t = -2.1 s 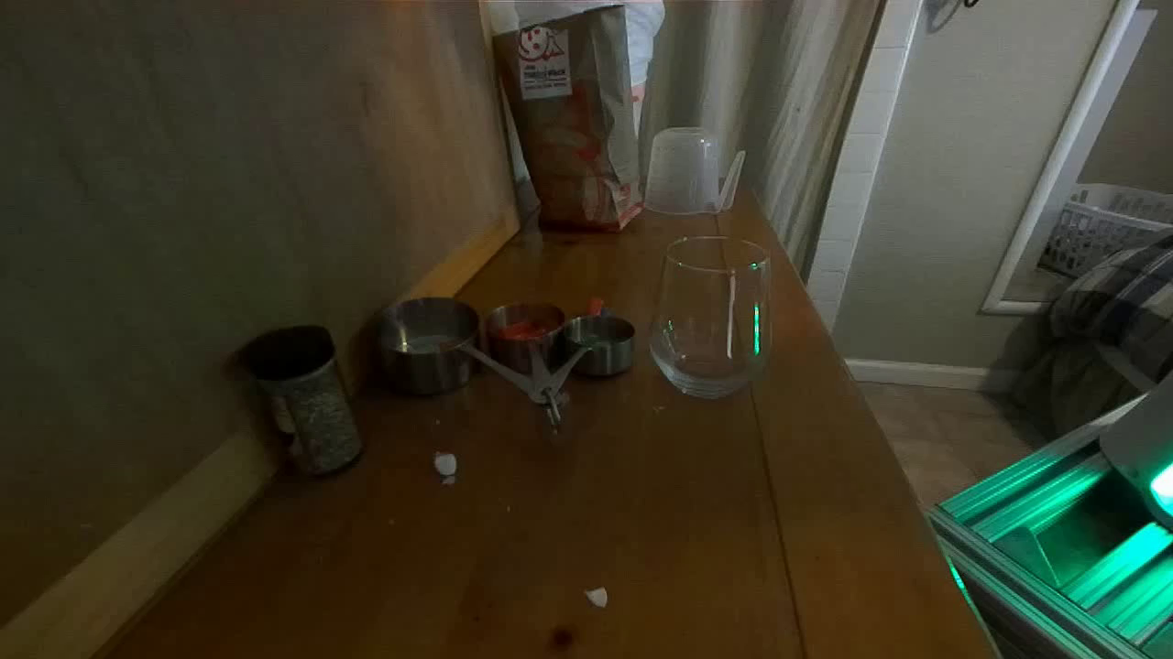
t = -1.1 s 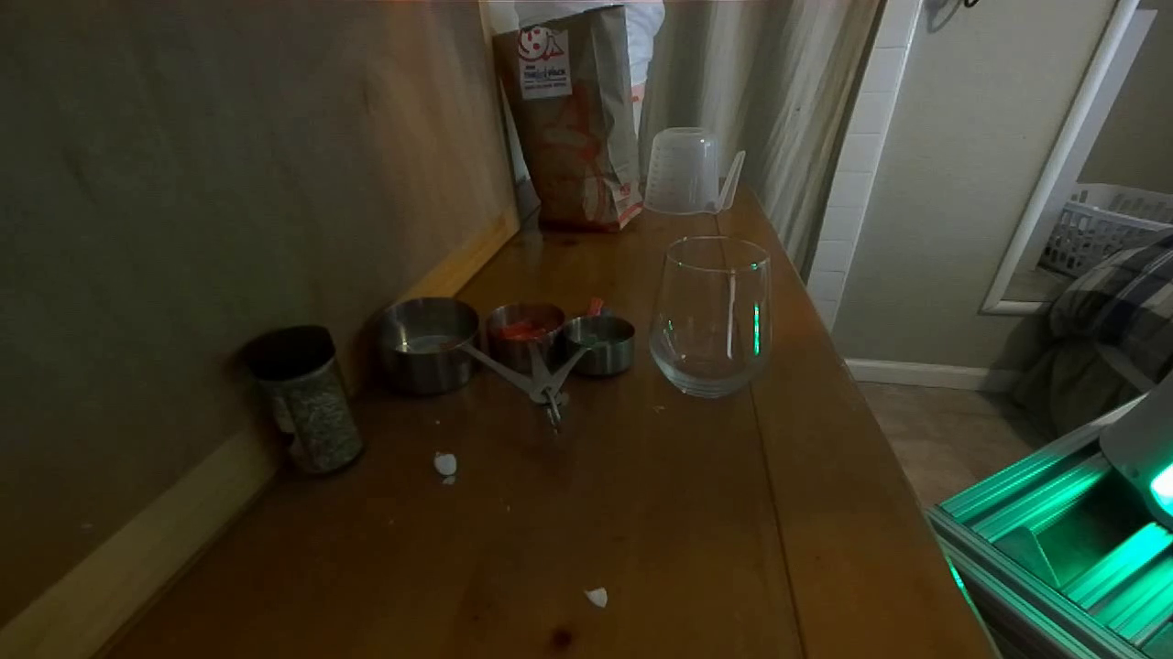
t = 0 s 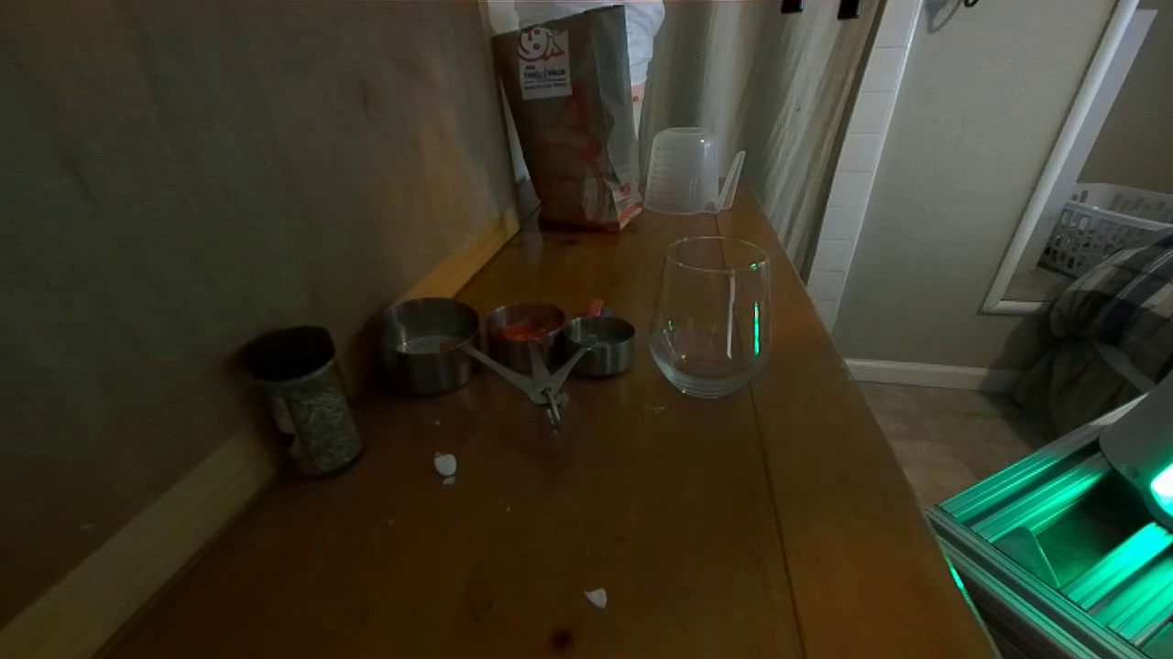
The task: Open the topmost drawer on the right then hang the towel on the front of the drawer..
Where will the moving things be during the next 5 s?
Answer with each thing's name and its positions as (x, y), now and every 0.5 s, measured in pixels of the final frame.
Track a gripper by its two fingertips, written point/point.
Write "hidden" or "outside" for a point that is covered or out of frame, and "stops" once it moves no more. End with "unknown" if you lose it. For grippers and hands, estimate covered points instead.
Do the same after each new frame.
gripper: (845, 15)/(792, 10) (881, 110)/(848, 112) (880, 126)/(847, 129) (861, 172)/(844, 175) (875, 212)/(870, 213) (879, 223)/(876, 222) (897, 259)/(890, 261) (860, 280)/(862, 293) (829, 279)/(836, 295) (825, 333)/(835, 351) (813, 332)/(826, 350)

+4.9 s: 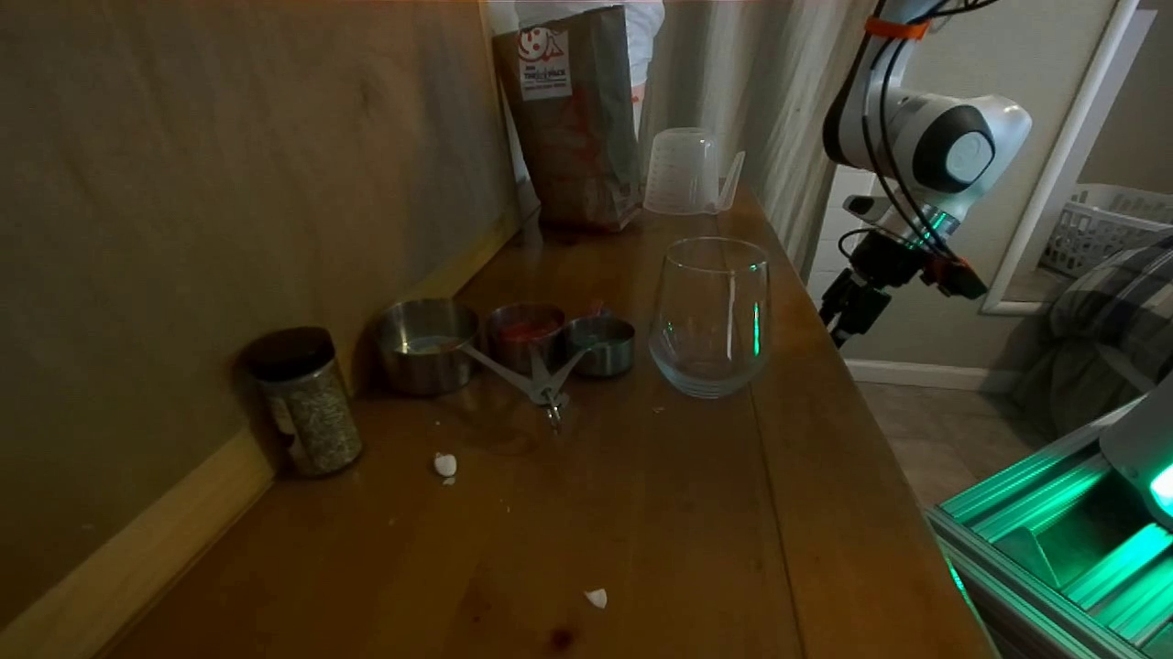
gripper: (815, 332)/(828, 350) (797, 336)/(814, 355) (769, 338)/(785, 352) (755, 333)/(767, 346) (745, 337)/(756, 350) (739, 340)/(750, 353) (734, 342)/(742, 351) (735, 344)/(740, 351) (747, 344)/(753, 351) (784, 347)/(790, 353) (810, 348)/(816, 354)

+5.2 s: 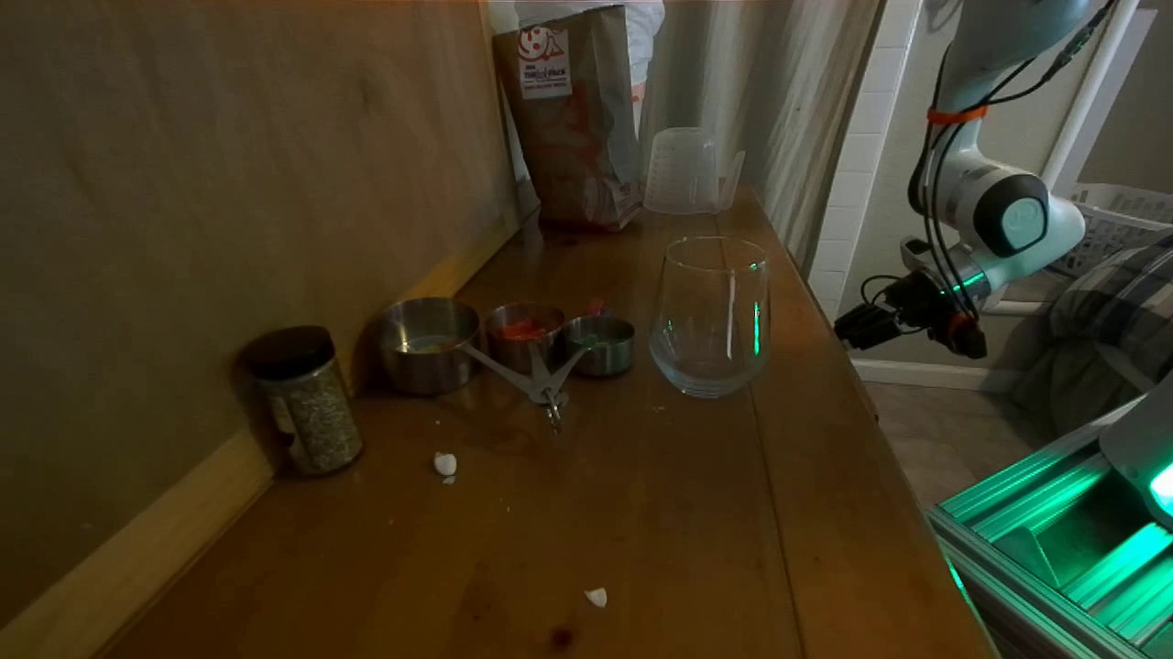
wooden drawer: (830, 348) (854, 355) stops
gripper: (819, 348)/(827, 355) (842, 349)/(849, 356) (862, 333)/(871, 346) (882, 283)/(889, 303) (857, 262)/(866, 289) (837, 252)/(848, 283) (823, 276)/(837, 305) (801, 299)/(814, 327) (788, 321)/(798, 347) (783, 336)/(792, 361) (782, 350)/(787, 364)

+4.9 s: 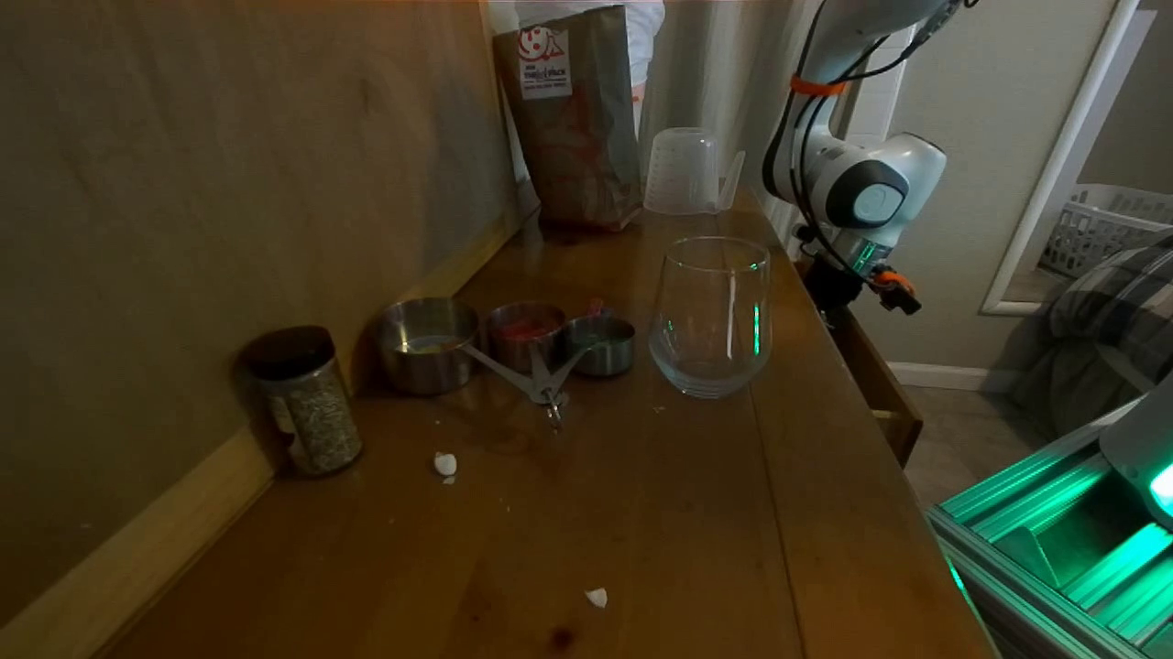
light blue towel: hidden hidden hidden hidden hidden (821, 308) (821, 291) (824, 269) (831, 257) (839, 256) (847, 276)
gripper: (782, 346)/(787, 364) (785, 356)/(786, 360) (786, 356)/(786, 357) (785, 337)/(786, 338) (802, 314)/(803, 315) (829, 293)/(830, 293) (835, 247)/(835, 247) (845, 203)/(844, 203) (845, 191)/(845, 191) (872, 193)/(871, 194) (897, 240)/(897, 240)

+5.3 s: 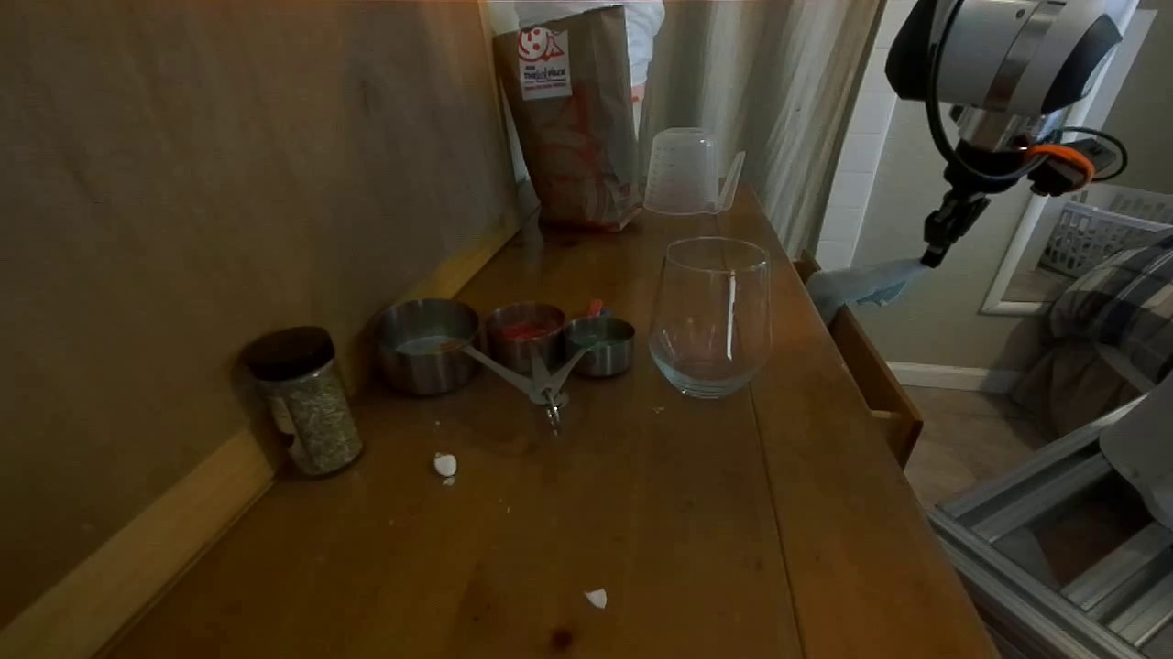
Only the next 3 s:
light blue towel: (852, 289) (837, 295) (828, 298) stops
gripper: (927, 262)/(927, 263) (950, 269)/(949, 269) (955, 261)/(942, 269) (954, 227)/(937, 246) (928, 208)/(920, 226) (928, 180)/(924, 194) (928, 181)/(923, 195)

